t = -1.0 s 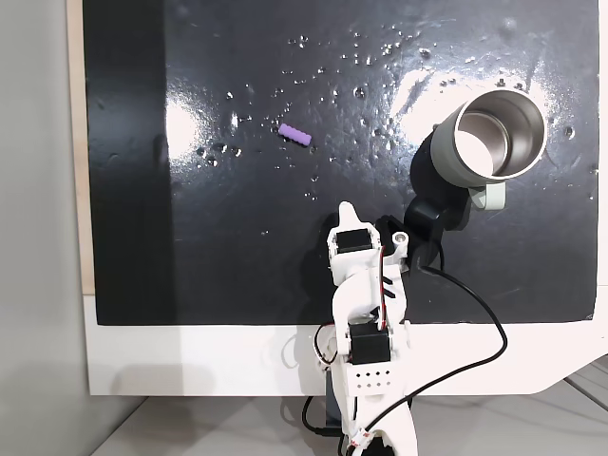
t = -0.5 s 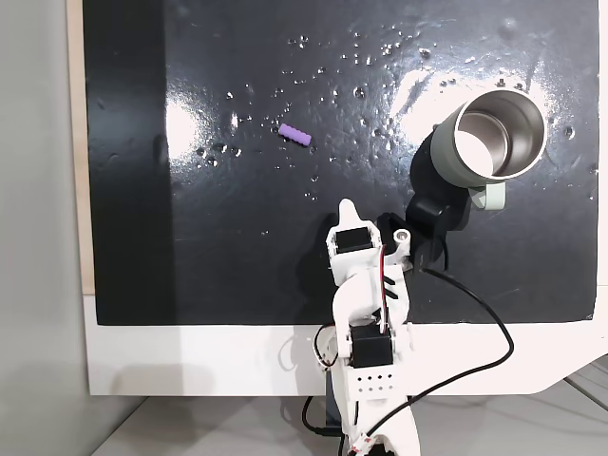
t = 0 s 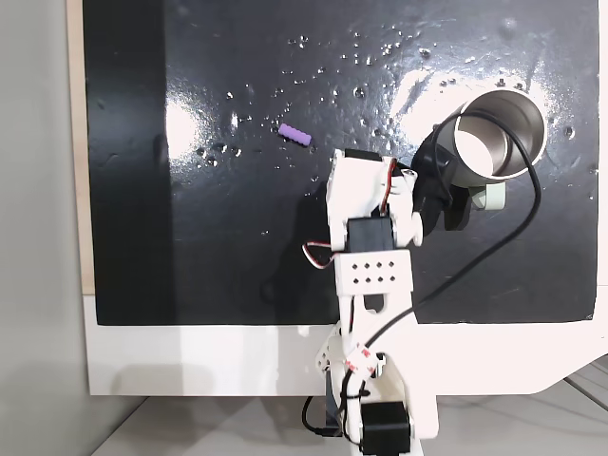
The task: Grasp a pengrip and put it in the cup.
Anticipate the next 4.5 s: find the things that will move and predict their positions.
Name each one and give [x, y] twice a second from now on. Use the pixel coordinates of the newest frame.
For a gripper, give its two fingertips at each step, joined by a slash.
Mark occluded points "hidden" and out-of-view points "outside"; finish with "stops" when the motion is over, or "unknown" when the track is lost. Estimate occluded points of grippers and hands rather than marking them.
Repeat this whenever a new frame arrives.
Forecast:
gripper: [350, 160]/[350, 160] [313, 140]/[318, 130] [300, 138]/[318, 107] [280, 146]/[295, 112] [286, 156]/[301, 124] [291, 160]/[291, 159] [301, 151]/[301, 150] [398, 133]/[399, 131] [505, 135]/[505, 134] [514, 135]/[522, 107]

